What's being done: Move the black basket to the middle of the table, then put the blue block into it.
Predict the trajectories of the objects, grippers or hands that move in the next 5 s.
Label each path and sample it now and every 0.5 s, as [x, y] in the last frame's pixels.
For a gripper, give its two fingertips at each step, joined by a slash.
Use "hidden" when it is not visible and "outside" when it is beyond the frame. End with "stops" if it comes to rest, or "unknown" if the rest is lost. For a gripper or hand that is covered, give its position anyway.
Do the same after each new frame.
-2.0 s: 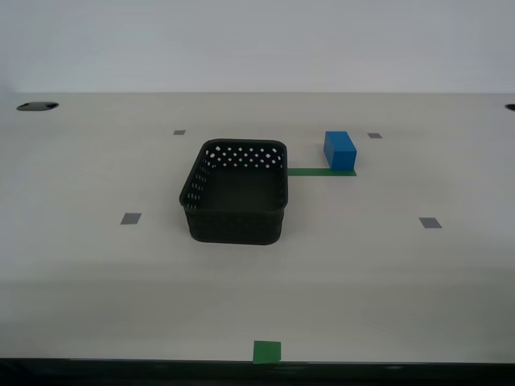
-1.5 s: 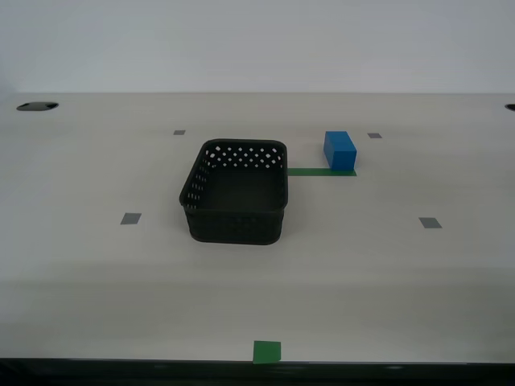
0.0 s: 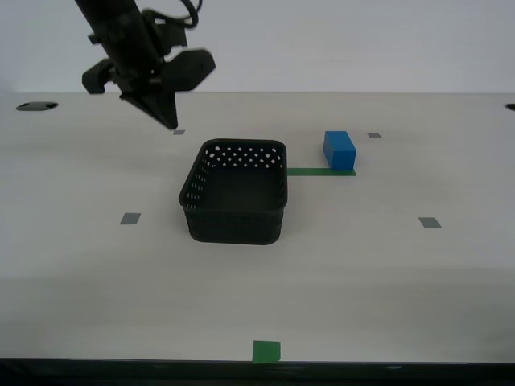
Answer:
black perforated basket: [236, 191] [236, 191] [239, 192] [241, 203] [266, 170] [270, 169] stops
blue block: [340, 150] [340, 150] [340, 150] [340, 150] [342, 150] [343, 150] [343, 150] [343, 150] [343, 150] [339, 149] [336, 133]
left gripper: [171, 129]/[176, 128] [160, 151]/[191, 153] [187, 191]/[200, 188] [199, 187]/[204, 185] [227, 155]/[231, 153] [230, 140]/[246, 141] [191, 103]/[207, 105] [134, 51]/[139, 53] stops
right gripper: outside outside outside outside outside outside outside [351, 99]/[354, 101] [332, 125]/[362, 127] [325, 153]/[354, 152] [327, 142]/[350, 139]

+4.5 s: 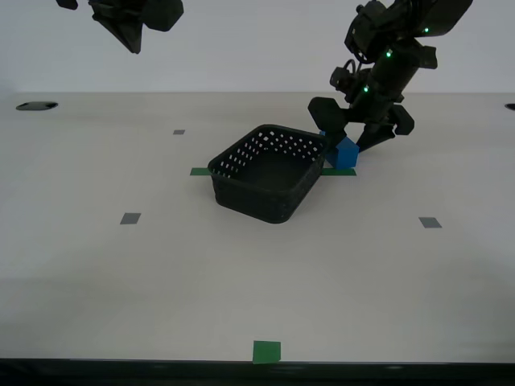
blue block: [339, 149] [336, 133] [311, 77] [284, 105] [281, 126] [282, 147] [282, 164] stops
right gripper: [325, 153]/[354, 152] [327, 142]/[350, 139] [303, 84]/[332, 86] [277, 116]/[303, 113] [270, 123]/[299, 119] [266, 122]/[301, 120] stops

